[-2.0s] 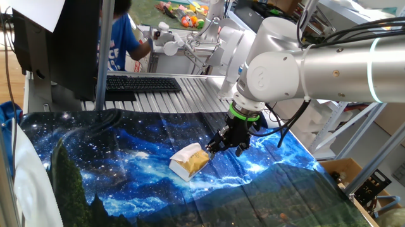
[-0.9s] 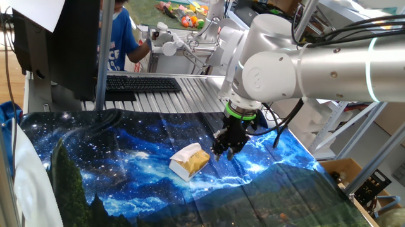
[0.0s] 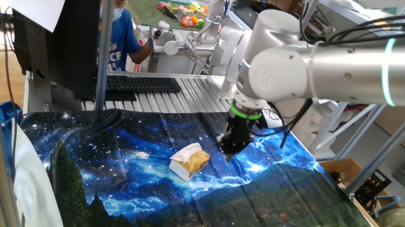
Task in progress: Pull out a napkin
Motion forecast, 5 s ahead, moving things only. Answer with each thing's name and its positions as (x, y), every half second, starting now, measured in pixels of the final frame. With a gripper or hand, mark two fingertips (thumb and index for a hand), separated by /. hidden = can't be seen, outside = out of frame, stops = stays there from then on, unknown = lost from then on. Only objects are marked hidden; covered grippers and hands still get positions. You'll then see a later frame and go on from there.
black robot gripper: (227, 161)/(228, 161) (228, 163)/(230, 164) (228, 163)/(230, 164) (227, 163)/(230, 164) (226, 163)/(231, 163) (225, 163)/(232, 163) (227, 163)/(229, 163) (227, 163)/(229, 163) (227, 162)/(229, 162) (227, 158)/(229, 159) (220, 148)/(222, 148)

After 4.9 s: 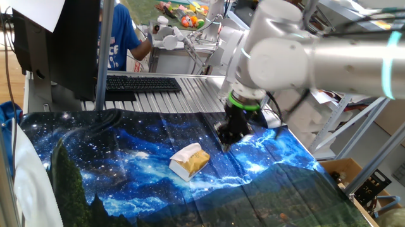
black robot gripper: (223, 151)/(225, 152) (208, 132)/(209, 133) (201, 127)/(202, 127) (199, 125)/(200, 125) (197, 124)/(199, 125) (197, 124)/(198, 124) (197, 123)/(199, 124) (197, 123)/(199, 124) (197, 124)/(199, 124) (192, 125)/(201, 125) (184, 125)/(204, 127)
human hand in grey glove on the right: (153, 28)/(157, 26) (148, 26)/(152, 24) (147, 26)/(151, 24) (146, 26)/(150, 23) (146, 25)/(150, 23) (146, 25)/(149, 23) (149, 17)/(153, 14) (153, 8)/(156, 6) (155, 6)/(159, 4) (154, 7)/(158, 4) (153, 10)/(156, 8)

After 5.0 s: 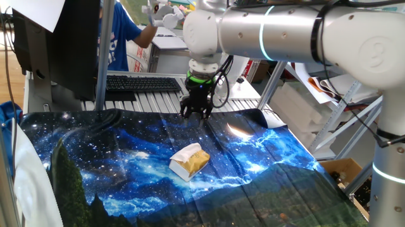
black robot gripper: (184, 125)/(204, 127) (178, 135)/(199, 136) (174, 142)/(195, 143) (173, 146)/(193, 146) (175, 148)/(190, 148) (181, 150)/(187, 150) (181, 150)/(184, 150) (177, 149)/(188, 149) (172, 147)/(193, 148) stops
human hand in grey glove on the right: (153, 10)/(156, 8) (150, 16)/(154, 14) (149, 23)/(152, 20) (148, 27)/(152, 25) (148, 28)/(152, 25) (148, 28)/(152, 26) (148, 28)/(152, 26) (148, 28)/(152, 26) (148, 28)/(152, 26) (148, 24)/(151, 21) (147, 18)/(151, 16)

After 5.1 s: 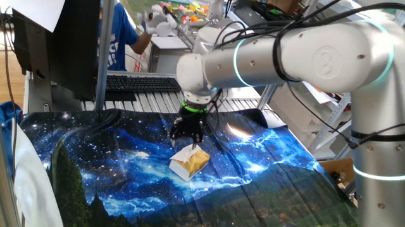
yellow and white tissue pack: (189, 163) (189, 163) (189, 163) (189, 163) (189, 162) (188, 161) (188, 161) (186, 157) stops
black robot gripper: (173, 147)/(193, 149) (172, 148)/(192, 150) (171, 149)/(190, 151) (170, 149)/(189, 151) (171, 150)/(186, 152) (180, 151)/(182, 152) (181, 147)/(183, 148) (189, 141)/(190, 141) (187, 144)/(189, 144) (192, 140)/(194, 140) (198, 139)/(200, 139)
human hand in grey glove on the right: (147, 18)/(151, 16) (147, 16)/(151, 13) (148, 14)/(152, 11) (147, 15)/(151, 12) (147, 15)/(151, 13) (147, 15)/(151, 12) (150, 11)/(154, 8) (153, 7)/(156, 4) (152, 7)/(156, 5) (156, 4)/(160, 1) (159, 3)/(163, 1)

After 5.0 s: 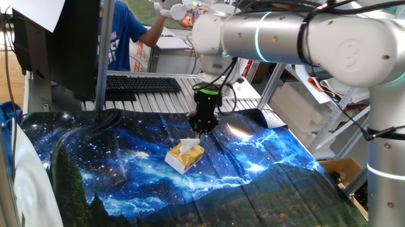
white napkin: (188, 146) (189, 146) (189, 146) (189, 146) (189, 147) (189, 147) (189, 145) (196, 138) (201, 135) (201, 139) (203, 149)
black robot gripper: (198, 139)/(200, 139) (198, 139)/(200, 139) (197, 139)/(199, 139) (197, 139)/(199, 140) (198, 140)/(200, 140) (198, 140)/(200, 141) (197, 138)/(199, 138) (203, 126)/(205, 127) (208, 121)/(210, 121) (208, 123)/(210, 124) (211, 134)/(213, 135)
human hand in grey glove on the right: (159, 3)/(163, 1) (159, 3)/(163, 1) (159, 3)/(163, 1) (151, 14)/(155, 11) (147, 25)/(151, 22) (146, 32)/(150, 29) (147, 31)/(151, 28) (152, 18)/(156, 16) (154, 12)/(158, 10) (152, 15)/(156, 13) (152, 21)/(156, 18)

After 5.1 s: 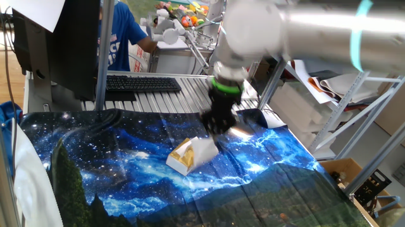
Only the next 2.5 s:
white napkin: (204, 152) (210, 170) (200, 192) stops
black robot gripper: (212, 139)/(214, 139) (218, 150)/(223, 151) (213, 153)/(234, 155) (210, 150)/(236, 154) stops

